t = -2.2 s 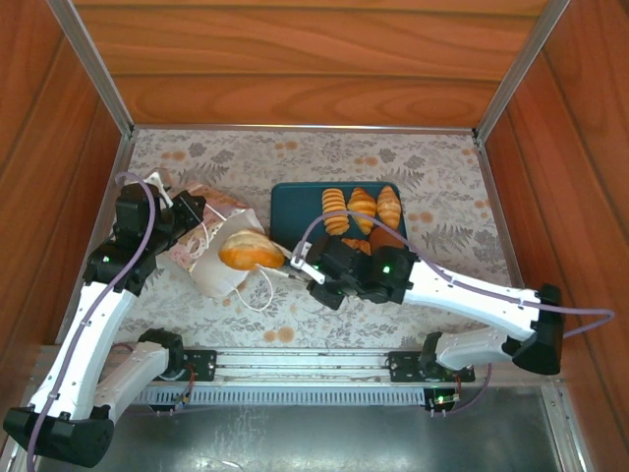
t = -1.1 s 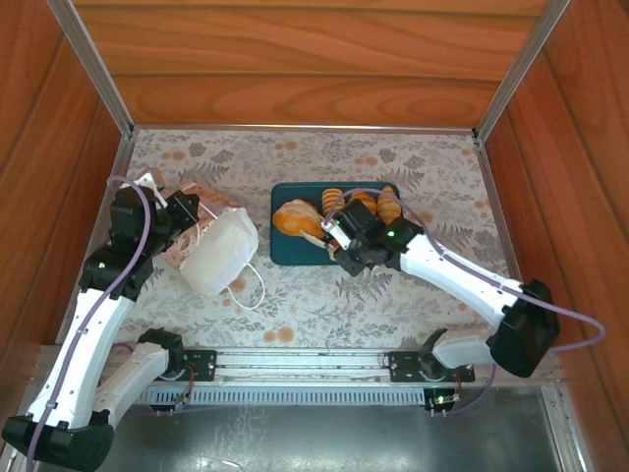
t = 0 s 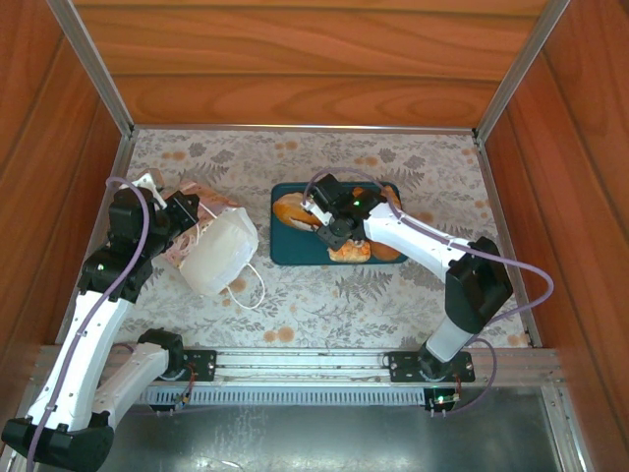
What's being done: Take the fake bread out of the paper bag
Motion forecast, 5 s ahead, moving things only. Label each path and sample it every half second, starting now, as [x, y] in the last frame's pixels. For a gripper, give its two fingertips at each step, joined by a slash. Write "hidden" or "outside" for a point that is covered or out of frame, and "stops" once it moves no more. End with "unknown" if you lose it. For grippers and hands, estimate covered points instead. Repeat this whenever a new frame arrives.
metal tongs with white tips: [323, 226] [324, 223] [323, 219] [323, 216] [323, 222] [309, 243] [260, 271] [228, 274] [215, 268] [202, 261] [193, 257]
robot's right gripper: [329, 236]/[344, 219] [330, 234]/[340, 221] [329, 229]/[340, 215] [325, 226]/[337, 211] [328, 227]/[341, 213] [316, 260]/[328, 248] [269, 299]/[281, 287] [232, 295]/[246, 286] [216, 291]/[231, 286] [203, 286]/[218, 285] [196, 279]/[212, 279]

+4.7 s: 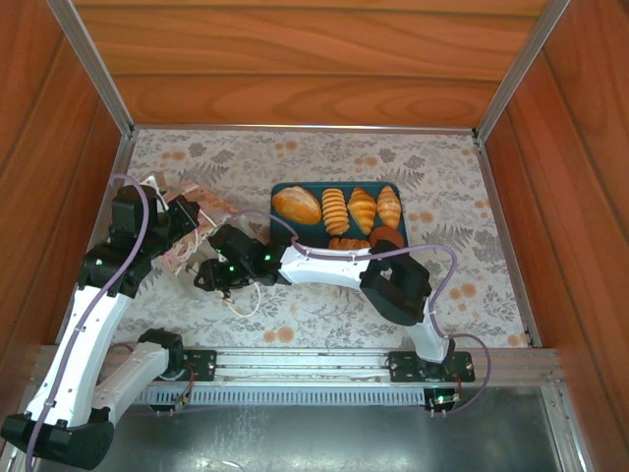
metal tongs with white tips: [197, 259] [191, 255] [194, 252] [198, 249] [193, 248] [189, 247] [189, 247] [195, 250] [193, 250] [201, 251] [214, 260]
robot's left gripper: [197, 204]/[197, 204] [199, 205]/[199, 205] [193, 204]/[193, 204] [191, 204]/[191, 204] [197, 204]/[197, 204] [202, 204]/[202, 204] [206, 204]/[206, 204] [210, 200]/[210, 199] [209, 199]/[209, 199] [208, 202]/[208, 202] [204, 211]/[204, 211]
robot's right gripper: [196, 282]/[212, 282] [192, 279]/[208, 280] [195, 278]/[205, 279] [207, 271]/[217, 271] [197, 274]/[210, 273] [186, 272]/[203, 271] [178, 276]/[194, 276] [185, 277]/[198, 277] [190, 274]/[201, 274] [200, 270]/[212, 269] [221, 280]/[233, 279]

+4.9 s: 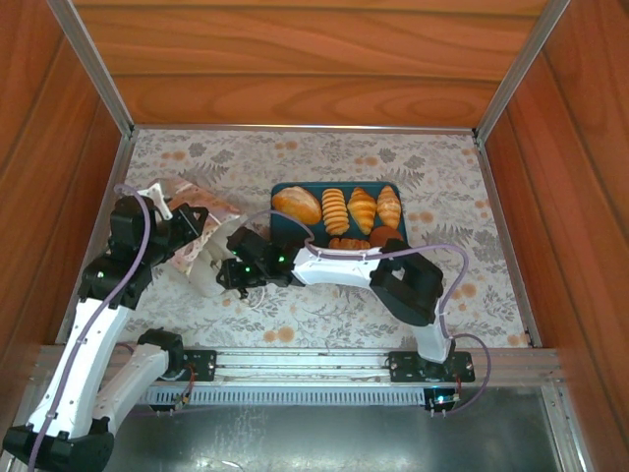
triangular orange pastry: hidden hidden hidden hidden hidden hidden [201, 263] [203, 263] [202, 264] [207, 264] [211, 272]
metal tongs with white tips: [213, 259] [217, 265] [212, 259] [206, 254] [204, 250] [217, 260] [229, 274] [220, 268] [213, 271] [221, 271] [228, 275]
robot's right gripper: [218, 279]/[230, 278] [220, 282]/[233, 281] [215, 269]/[233, 266] [210, 271]/[230, 266] [206, 271]/[217, 269] [220, 276]/[230, 273] [238, 292]/[253, 286] [224, 283]/[243, 275] [220, 288]/[241, 279] [232, 287]/[245, 280] [239, 291]/[249, 281]

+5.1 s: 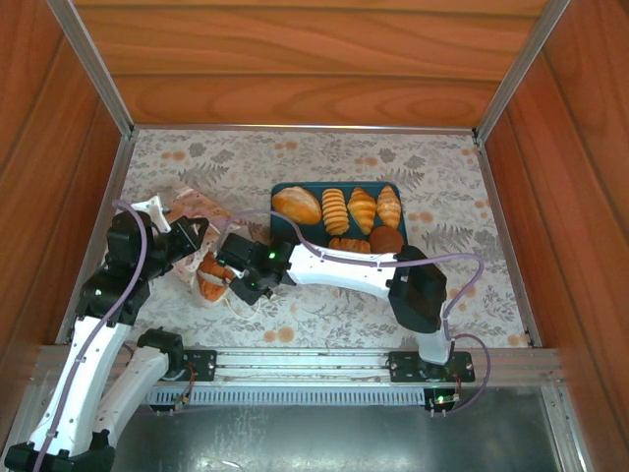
triangular orange pastry: [212, 274] [211, 274] [210, 273] [209, 269] [206, 269] [247, 274] [277, 264] [305, 251] [298, 251] [292, 252] [292, 252]
metal tongs with white tips: [229, 276] [224, 277] [222, 281] [228, 274] [233, 273] [280, 279] [308, 270] [331, 258] [324, 257] [317, 256] [314, 253]
robot's right gripper: [240, 292]/[251, 280] [236, 294]/[255, 278] [231, 302]/[251, 291] [233, 292]/[247, 285] [237, 290]/[248, 282] [286, 297]/[295, 287] [332, 280]/[343, 271] [334, 272]/[344, 264] [333, 274]/[343, 265] [324, 268]/[335, 256] [323, 258]/[340, 245]

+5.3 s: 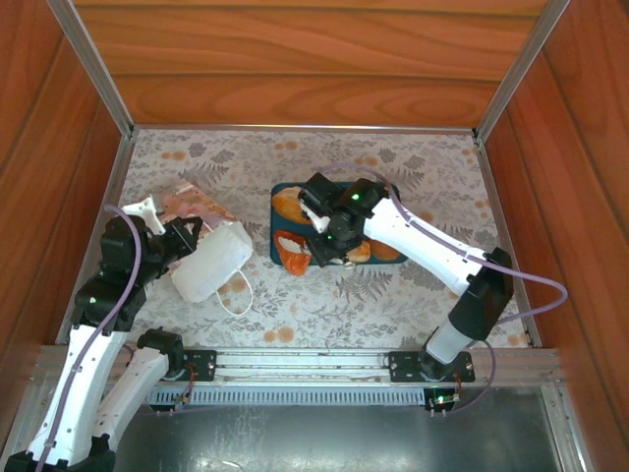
metal tongs with white tips: [313, 252] [300, 256] [308, 255] [318, 253] [321, 251] [323, 250] [325, 249] [331, 241] [342, 211] [380, 196] [422, 202]
robot's right gripper: [316, 260]/[336, 249] [306, 270]/[326, 255] [319, 269]/[331, 255] [331, 264]/[338, 247] [332, 257]/[337, 238] [334, 257]/[339, 236] [332, 256]/[338, 236] [337, 250]/[345, 232] [353, 228]/[367, 213] [382, 210]/[399, 201] [417, 216]/[435, 215]

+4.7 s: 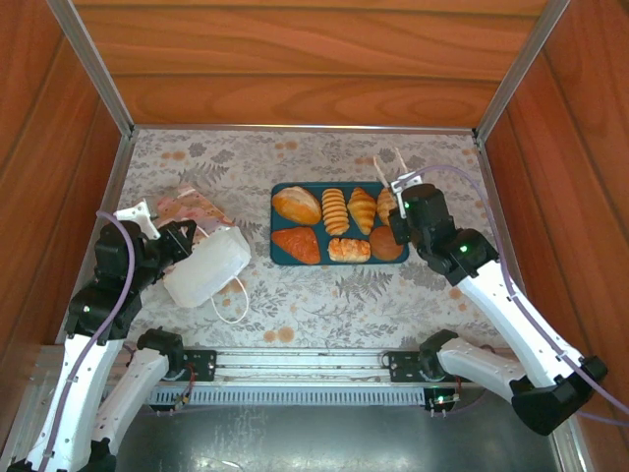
metal tongs with white tips: [398, 192] [437, 208] [444, 213] [441, 218] [438, 223] [435, 227] stops
robot's left gripper: [194, 222]/[194, 222] [194, 222]/[194, 222] [194, 223]/[194, 223] [195, 222]/[195, 222] [195, 223]/[196, 223] [196, 223]/[196, 223] [196, 223]/[196, 223] [192, 208]/[193, 208] [193, 207]/[193, 207] [193, 207]/[193, 207] [196, 201]/[196, 201]
robot's right gripper: [397, 209]/[415, 204] [426, 219]/[442, 221] [431, 226]/[446, 232] [427, 229]/[442, 235] [422, 235]/[443, 243] [423, 232]/[448, 242] [425, 220]/[450, 231] [343, 235]/[358, 239] [242, 274]/[262, 275] [241, 282]/[257, 285] [246, 275]/[247, 275]

